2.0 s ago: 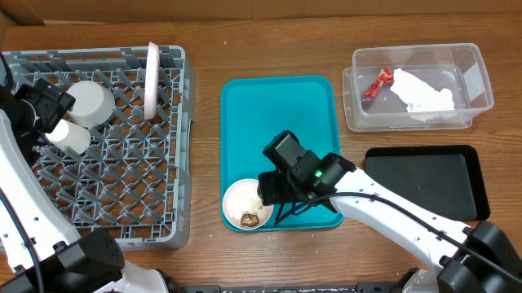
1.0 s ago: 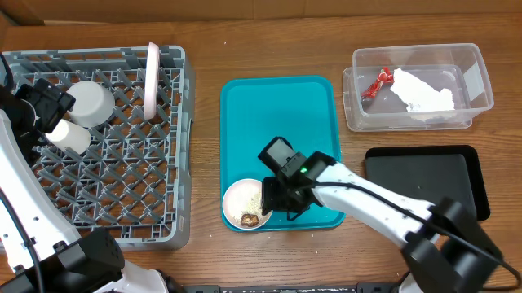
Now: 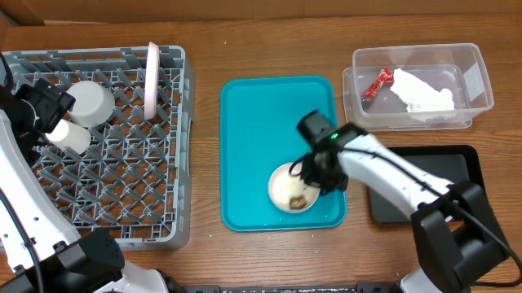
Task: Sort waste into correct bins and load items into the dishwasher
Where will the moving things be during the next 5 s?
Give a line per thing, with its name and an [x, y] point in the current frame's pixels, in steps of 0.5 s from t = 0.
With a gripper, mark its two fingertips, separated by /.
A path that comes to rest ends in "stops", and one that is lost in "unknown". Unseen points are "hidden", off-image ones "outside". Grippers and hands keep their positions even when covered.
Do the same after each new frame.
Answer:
small pink bowl: [294, 187] [302, 178] [306, 174] [305, 175] [302, 177] [312, 171] [356, 160] [417, 149] [426, 166] [416, 171] [416, 170]
brown food scrap: [298, 202] [308, 192] [312, 188] [310, 189] [307, 191] [315, 186] [357, 174] [416, 161] [429, 176] hidden hidden
white rice: [302, 190] [305, 181] [306, 177] [305, 178] [302, 180] [311, 176] [354, 164] [415, 149] [433, 165] [425, 194] [424, 198]
robot's right gripper: [313, 184]/[319, 185] [322, 147]/[333, 149] [274, 177]/[288, 176] [271, 180]/[282, 178] [278, 182]/[278, 182] [296, 185]/[296, 185] [343, 145]/[343, 146] [408, 129]/[408, 129] [423, 145]/[424, 145] [420, 158]/[420, 158] [426, 153]/[426, 153]

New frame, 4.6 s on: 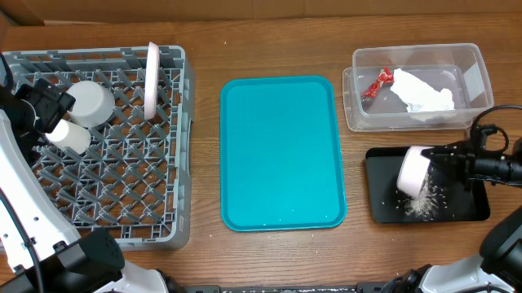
small pink bowl: [414, 171] [416, 169] [418, 167] [421, 164] [420, 159] [428, 157] [431, 155] [434, 151] [436, 147] [439, 143] [441, 139]
robot's right gripper: [421, 155]/[421, 155] [427, 153]/[427, 153] [430, 152]/[430, 152] [433, 147]/[433, 147] [434, 142]/[434, 142] [446, 140]/[446, 140] [449, 138]/[449, 138] [451, 135]/[451, 135] [453, 133]/[453, 133] [457, 129]/[457, 129] [461, 125]/[461, 125]

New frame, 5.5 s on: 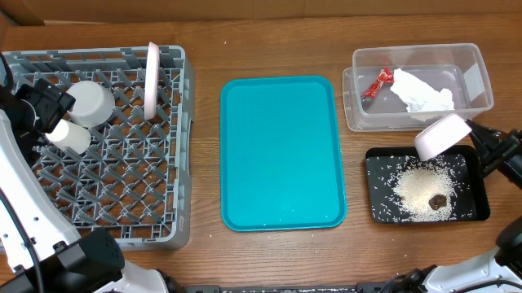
small pink bowl: [443, 137] [442, 137] [438, 142] [428, 141] [387, 142] [342, 147] [288, 155] [269, 160] [260, 163] stops
robot's left gripper: [41, 154]/[71, 111] [41, 154]/[71, 111] [41, 154]/[71, 111] [41, 154]/[71, 111] [41, 154]/[71, 111] [41, 154]/[71, 111] [41, 154]/[71, 111] [41, 154]/[71, 111] [41, 154]/[71, 111] [41, 154]/[71, 111] [93, 132]/[119, 92]
robot's right gripper: [462, 123]/[462, 123] [461, 124]/[461, 124] [458, 128]/[458, 128] [453, 127]/[453, 127] [398, 124]/[398, 124] [346, 132]/[346, 132] [271, 144]/[271, 144] [242, 170]/[246, 170] [249, 123]/[292, 128] [440, 75]/[477, 105] outside

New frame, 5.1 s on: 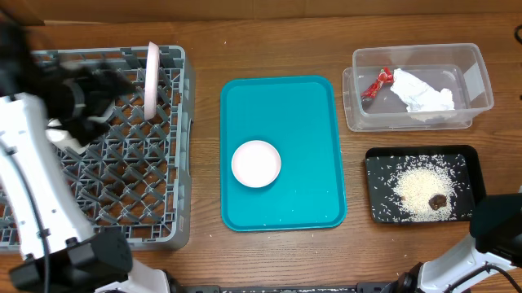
small pink bowl: [256, 164] [256, 164] [257, 164] [257, 164] [255, 165] [197, 141] [119, 143] [88, 144] [86, 150] [88, 157] [93, 161]
robot's left gripper: [114, 126]/[143, 90] [255, 157]/[289, 159] [266, 166]/[298, 175] [271, 177]/[287, 185] [277, 180]/[277, 180] [228, 131]/[228, 131] [118, 127]/[118, 127] [88, 141]/[88, 141] [83, 149]/[83, 149] [75, 159]/[71, 157] [64, 160]/[59, 149]

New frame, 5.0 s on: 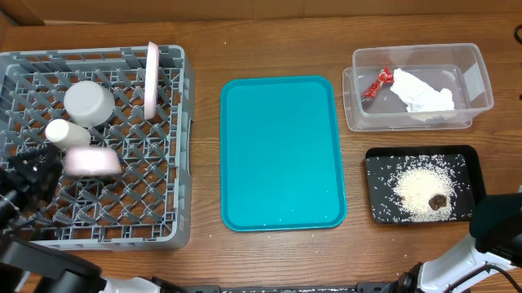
small pink bowl: [93, 161] [98, 177] [100, 184] [100, 184] [100, 184] hidden [100, 184] stops
robot's left gripper: [62, 163]/[57, 148] [96, 152]/[96, 152] [127, 145]/[127, 144] [176, 158]/[206, 149] [164, 173]/[203, 159] [172, 155]/[212, 162] [181, 162]/[220, 179] [171, 164]/[212, 175] [156, 172]/[198, 175] [147, 171]/[192, 173] [147, 171]/[191, 173]

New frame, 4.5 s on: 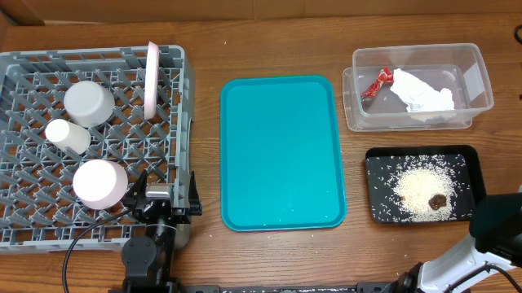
robot's right gripper: outside outside outside outside outside [480, 72]/[501, 111] [430, 128]/[459, 144] [411, 146]/[448, 151] [397, 157]/[438, 159] [389, 164]/[435, 162] [388, 165]/[435, 162]

